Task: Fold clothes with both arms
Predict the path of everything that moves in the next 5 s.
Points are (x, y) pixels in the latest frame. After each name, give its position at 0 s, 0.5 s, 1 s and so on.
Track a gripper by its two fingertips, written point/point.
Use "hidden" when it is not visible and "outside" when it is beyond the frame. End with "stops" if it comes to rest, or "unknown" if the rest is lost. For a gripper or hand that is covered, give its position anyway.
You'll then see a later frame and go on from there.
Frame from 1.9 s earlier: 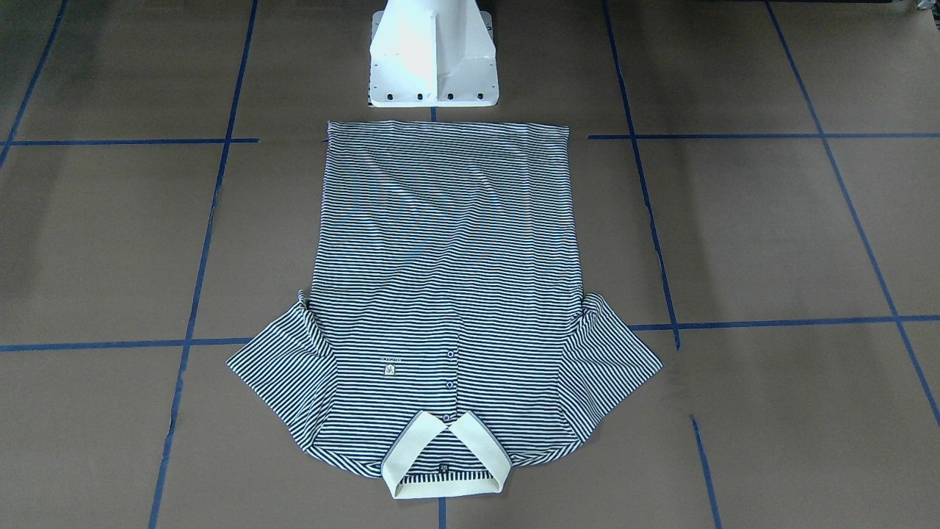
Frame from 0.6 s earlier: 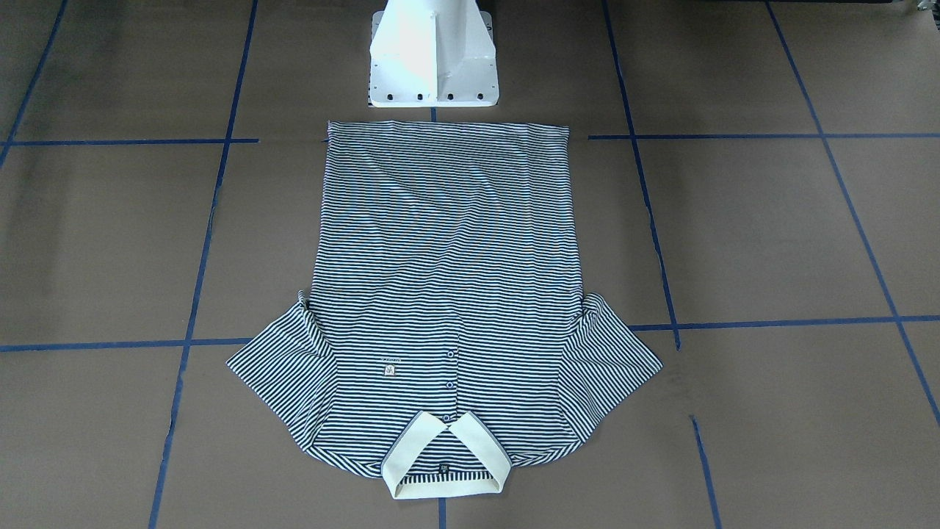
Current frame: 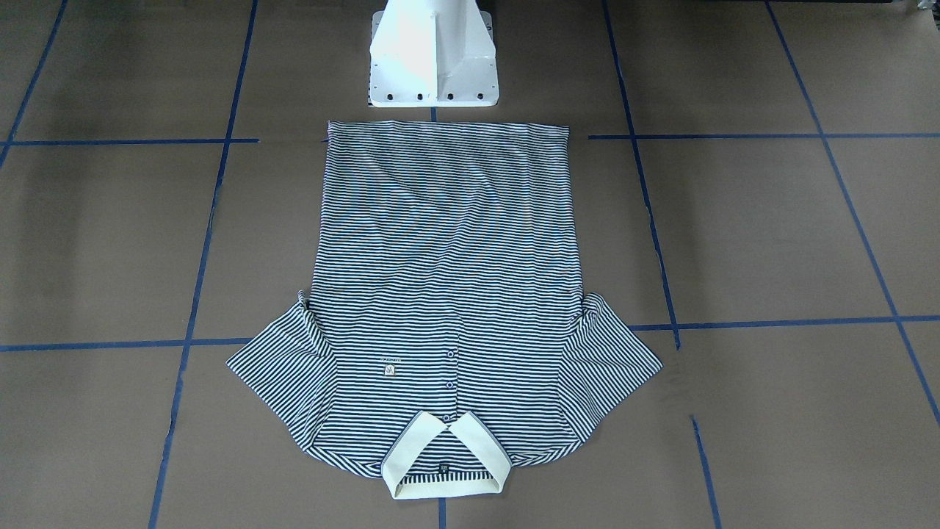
robot's right gripper: outside (51, 337)/outside (196, 370)/(143, 368) (244, 377)/(206, 376) (252, 374)/(219, 372) (251, 373)/(220, 371) (252, 372)/(220, 370) (251, 370)/(219, 368) (250, 370)/(222, 368) (240, 371)/(236, 371) (254, 361)/(254, 361)

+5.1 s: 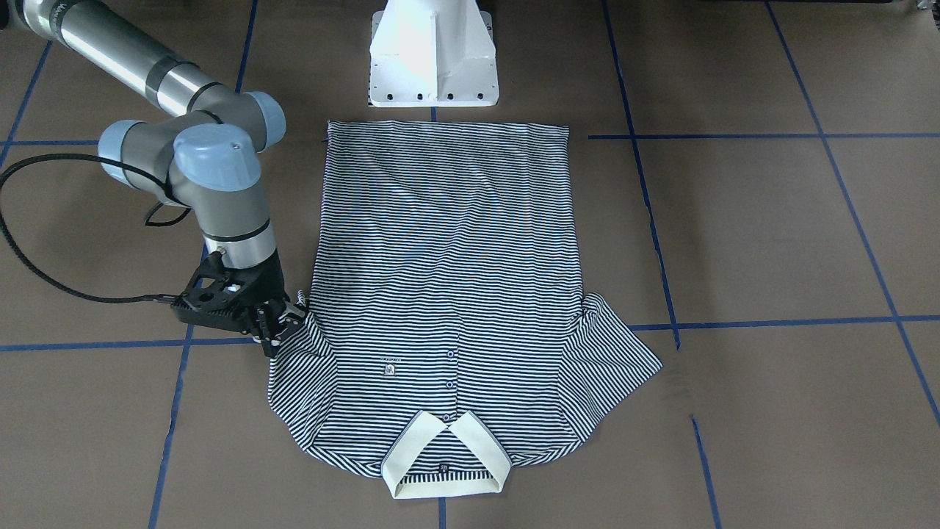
robot's left gripper: outside outside outside outside outside (910, 331)/(839, 298) (772, 355)/(718, 338) (715, 382)/(678, 378) (686, 381)/(654, 378) (669, 373)/(640, 371) (667, 372)/(643, 370)
robot's right gripper: (270, 355)/(270, 355) (360, 363)/(360, 363) (390, 373)/(390, 373) (421, 371)/(392, 365) (383, 395)/(317, 390) (216, 397)/(139, 406) (123, 347)/(48, 361) (114, 336)/(40, 349) stops

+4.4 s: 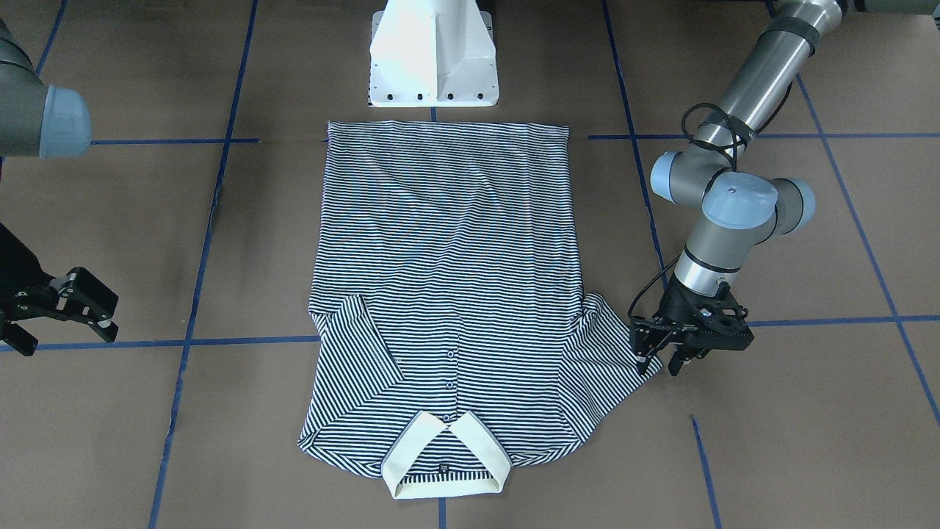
robot's left gripper: (669, 373)/(640, 371) (668, 371)/(643, 370) (657, 374)/(657, 374) (646, 370)/(645, 370) (550, 341)/(550, 341) (515, 355)/(514, 355) (513, 351)/(492, 351) (556, 293)/(500, 283) (596, 217)/(542, 203) (586, 159)/(540, 152) (572, 140)/(545, 139)
robot's right gripper: (113, 336)/(38, 349) (112, 336)/(38, 349) (112, 336)/(38, 349) (112, 336)/(38, 349) (112, 337)/(38, 349) (113, 338)/(39, 350) (131, 331)/(59, 343) (254, 274)/(192, 283) (362, 172)/(311, 175) (376, 120)/(329, 119) (376, 113)/(329, 113)

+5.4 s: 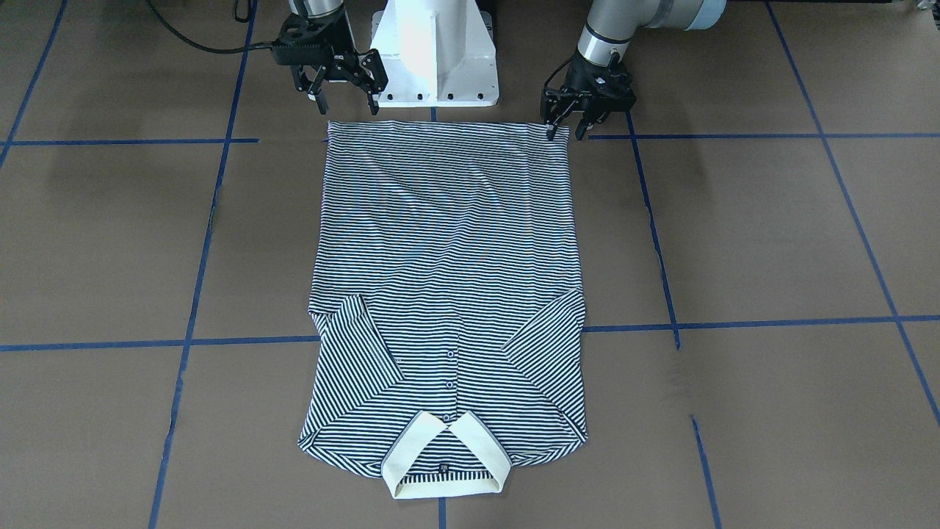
robot's left gripper: (576, 139)/(549, 139) (573, 137)/(547, 136) (572, 135)/(548, 135) (567, 136)/(551, 136) (559, 136)/(558, 136) (567, 136)/(554, 136) (569, 136)/(554, 136) (570, 137)/(554, 136) (568, 136)/(554, 136) (559, 135)/(558, 135) (551, 133)/(550, 133)

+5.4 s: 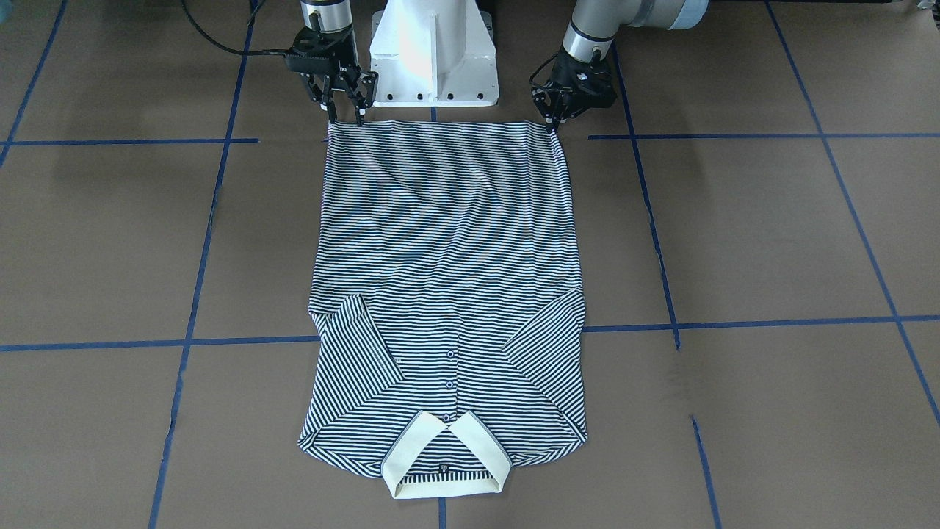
striped polo shirt: (448, 307) (448, 307) (448, 307) (448, 307) (447, 294) (445, 261) (442, 228) (444, 244) (445, 264) (448, 283) (453, 298)
robot's left gripper: (549, 132)/(548, 132) (549, 132)/(548, 132) (549, 132)/(548, 132) (549, 133)/(548, 133) (549, 132)/(548, 132) (543, 112)/(542, 112) (540, 28)/(539, 28) (550, 41)/(549, 41) (582, 120)/(581, 120) (597, 203)/(596, 203) (601, 294)/(600, 294)
robot's right gripper: (363, 125)/(335, 122) (357, 133)/(331, 130) (351, 137)/(326, 133) (351, 136)/(329, 132) (343, 134)/(342, 134) (340, 122)/(339, 122) (311, 50)/(310, 50) (294, 40)/(293, 40) (285, 98)/(284, 98) (297, 205)/(296, 205) (309, 309)/(308, 308)

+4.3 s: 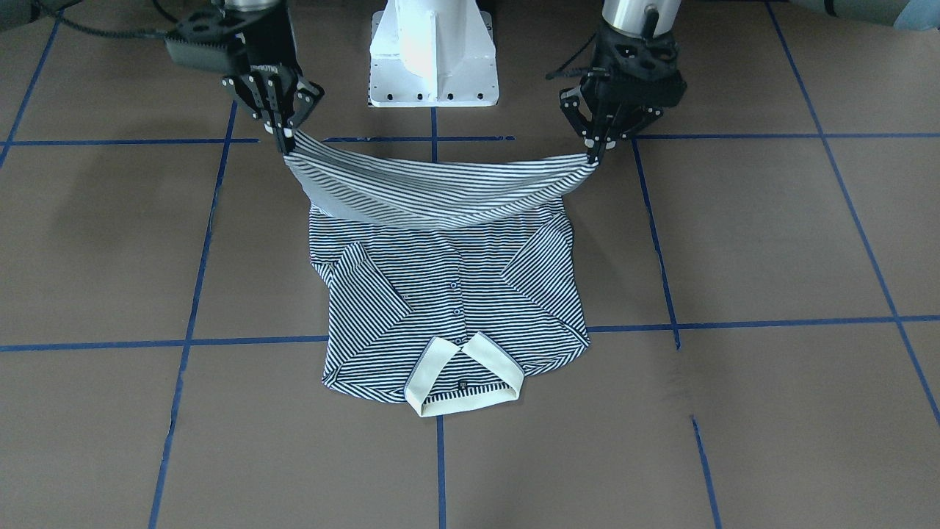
striped polo shirt: (446, 276) (451, 291) (455, 306) (453, 306) (452, 306) (451, 306) (451, 306) (451, 306) (451, 306) (457, 309) (498, 322)
robot's left gripper: (594, 164)/(593, 164) (600, 259)/(599, 259) (603, 330)/(602, 330) (603, 344)/(602, 344) (606, 336)/(578, 334) (630, 295)/(577, 284) (601, 228)/(559, 222) (572, 216)/(551, 215) (565, 215)/(550, 214) (570, 222)/(569, 222) (648, 285)/(647, 285)
robot's right gripper: (289, 153)/(288, 153) (300, 269)/(299, 268) (311, 343)/(310, 342) (302, 354)/(301, 354) (312, 352)/(299, 348) (321, 339)/(269, 335) (316, 329)/(258, 326) stops

